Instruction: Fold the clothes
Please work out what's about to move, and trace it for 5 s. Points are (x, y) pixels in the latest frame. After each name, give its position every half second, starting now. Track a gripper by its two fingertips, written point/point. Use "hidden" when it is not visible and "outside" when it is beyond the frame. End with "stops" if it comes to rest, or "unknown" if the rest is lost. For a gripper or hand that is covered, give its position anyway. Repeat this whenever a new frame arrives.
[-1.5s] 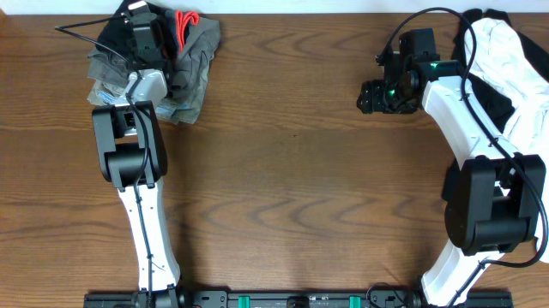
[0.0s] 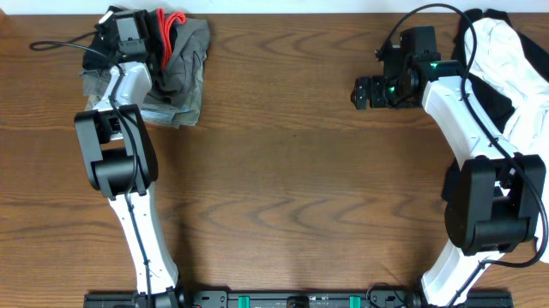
robot's left gripper: (124, 51)/(138, 37) outside (161, 21)/(164, 21) (185, 18)/(188, 19) outside (124, 28)/(177, 33) (124, 33)/(177, 38) stops
robot's right gripper: (353, 98)/(389, 98) (353, 91)/(388, 90) (353, 92)/(388, 91) (353, 94)/(388, 93) (353, 76)/(390, 74) (393, 58)/(447, 49) (456, 122)/(535, 97) (469, 113)/(547, 105) (422, 135)/(477, 132) (402, 163)/(450, 159) (397, 173)/(443, 169)

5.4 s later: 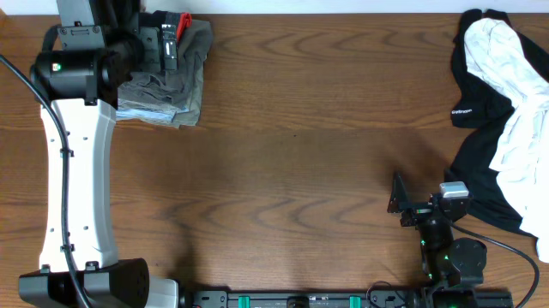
robot's left gripper: (124, 33)/(177, 38) (124, 33)/(177, 38) (124, 33)/(177, 38) (127, 63)/(179, 67) (165, 111)/(212, 124) (176, 162)/(221, 178) (174, 173)/(219, 187) (169, 173)/(215, 185) stops

